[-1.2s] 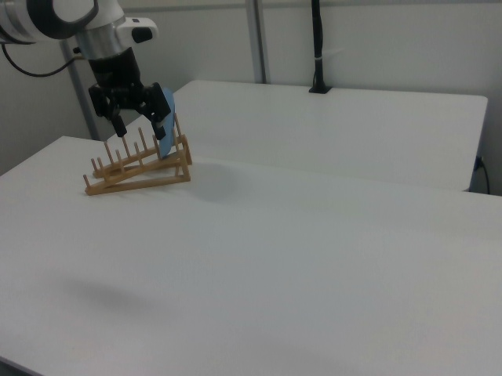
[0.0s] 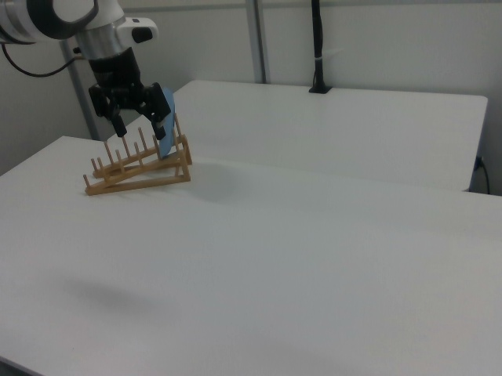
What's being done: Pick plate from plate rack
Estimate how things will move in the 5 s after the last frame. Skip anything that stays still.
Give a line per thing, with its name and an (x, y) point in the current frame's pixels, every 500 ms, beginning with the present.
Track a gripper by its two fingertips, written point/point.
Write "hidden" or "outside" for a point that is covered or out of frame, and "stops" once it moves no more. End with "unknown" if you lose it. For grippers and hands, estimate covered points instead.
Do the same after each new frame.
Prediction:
blue plate: (167, 123) (167, 123) (167, 123) (167, 123) (167, 123) (167, 123) (167, 123) (167, 123) (165, 119) (161, 110) (159, 101)
wooden plate rack: (143, 164) (143, 164) (143, 164) (143, 164) (143, 164) (143, 164) (143, 164) (143, 164) (140, 164) (136, 166) (133, 167)
gripper: (161, 138)/(125, 136) (161, 138)/(125, 137) (161, 142)/(123, 142) (167, 106)/(135, 103) (166, 95)/(139, 90) (168, 93)/(145, 88) (170, 103)/(149, 99) (173, 107)/(156, 105) (163, 108)/(157, 106) (163, 107)/(161, 107) (163, 96)/(161, 96)

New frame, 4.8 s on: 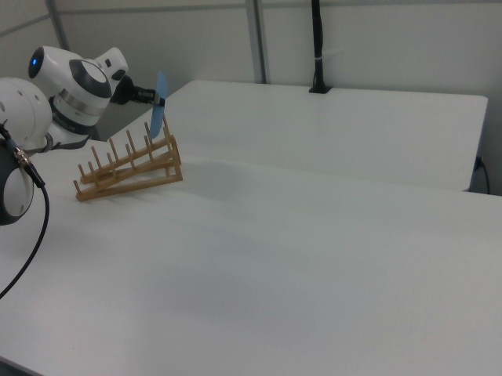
blue plate: (158, 105) (162, 92) (164, 81) (151, 126) (156, 181) (165, 227) (175, 259) (177, 263) (179, 266) stops
gripper: (163, 103)/(161, 102) (166, 82)/(164, 82) (173, 79)/(171, 78) (172, 112)/(170, 111) (189, 171)/(186, 171) (203, 218)/(200, 218) (211, 248)/(207, 247) (221, 255)/(209, 253) (238, 242)/(199, 236) (208, 179)/(175, 163) (180, 146)/(151, 129)

